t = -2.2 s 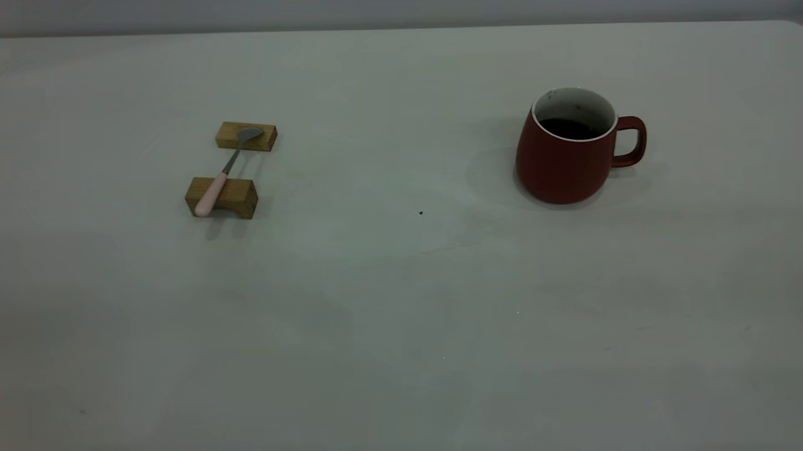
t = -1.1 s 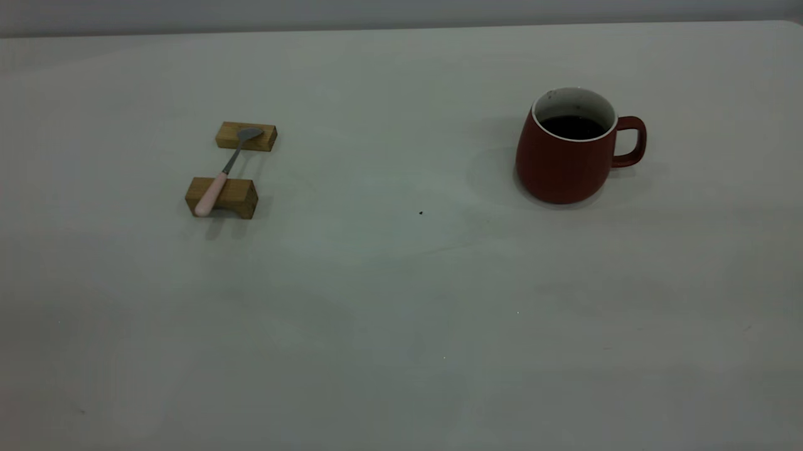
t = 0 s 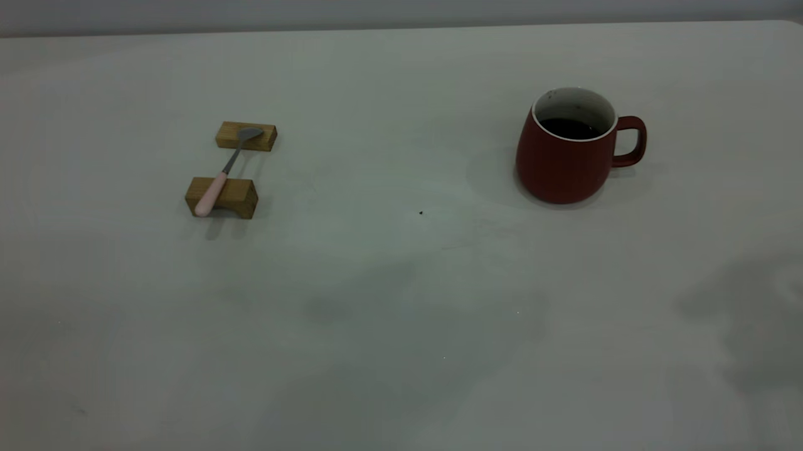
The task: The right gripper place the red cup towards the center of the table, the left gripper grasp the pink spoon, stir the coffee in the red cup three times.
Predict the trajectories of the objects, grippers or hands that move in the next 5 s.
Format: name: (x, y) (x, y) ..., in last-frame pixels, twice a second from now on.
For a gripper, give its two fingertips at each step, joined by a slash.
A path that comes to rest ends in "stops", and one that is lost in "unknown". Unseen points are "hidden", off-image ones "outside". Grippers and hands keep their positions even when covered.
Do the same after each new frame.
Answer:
red cup: (572, 145) (572, 145) (572, 145) (560, 146) (541, 147) (506, 153) (453, 163) (429, 168) stops
robot's right gripper: outside (752, 84)/(776, 43) (678, 137)/(683, 97) (642, 153)/(641, 114) (607, 160)/(604, 121) (551, 171)/(550, 132) (485, 179)/(488, 139) (461, 150)/(480, 112) outside outside outside

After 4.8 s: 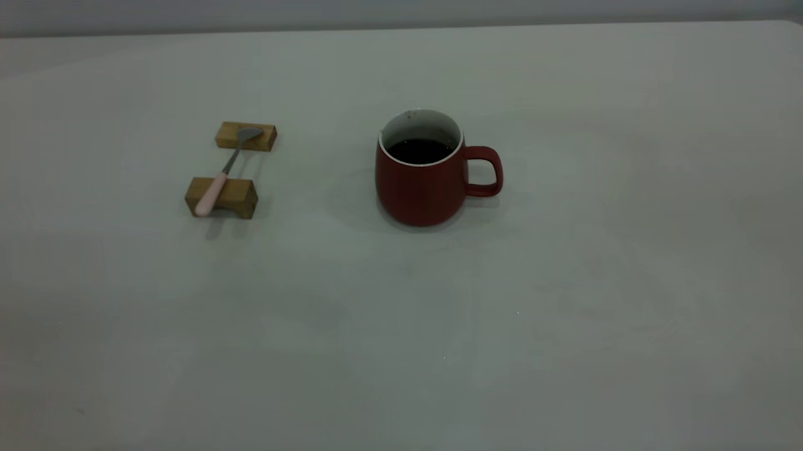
robot's left gripper: outside outside outside outside outside outside (62, 127)/(136, 129) (142, 184)/(204, 182) (175, 202)/(231, 202) (188, 205)/(226, 206) (197, 209)/(214, 209)

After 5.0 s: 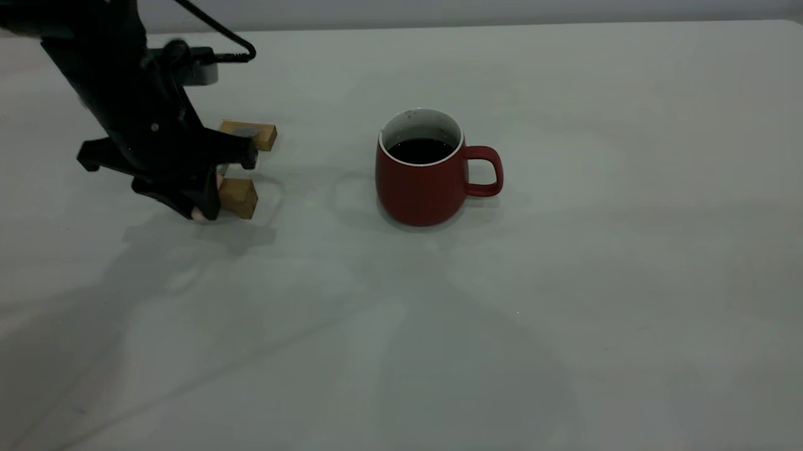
pink-handled spoon: (222, 175) (310, 89) (409, 43) (417, 93) (436, 112) (427, 125) (436, 127) (442, 115) (442, 123) (432, 134) (434, 152)
robot's left gripper: (197, 209)/(214, 209) (308, 96)/(323, 79) outside (444, 55)/(441, 43) (455, 78)/(452, 70) (455, 73)/(453, 61) (446, 92)/(445, 80) (459, 87)/(458, 77) (448, 80)/(447, 66) (446, 108)/(446, 94) (446, 109)/(445, 74)

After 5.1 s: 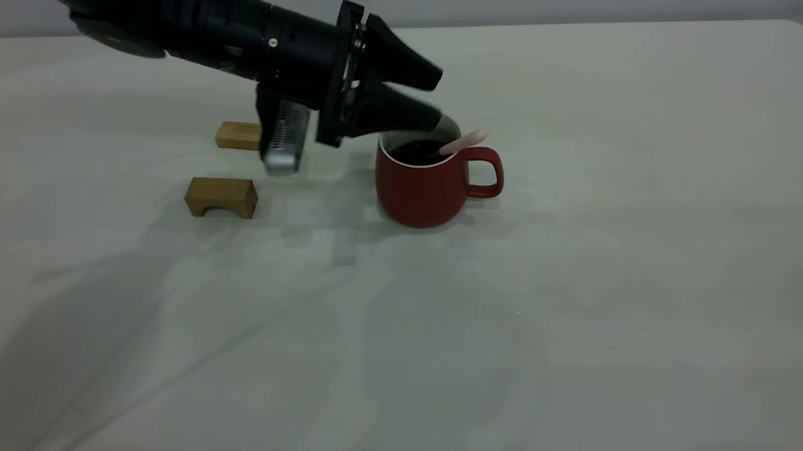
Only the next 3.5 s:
robot's left gripper: (437, 121)/(439, 80) (236, 87)/(299, 56) outside outside outside outside outside outside

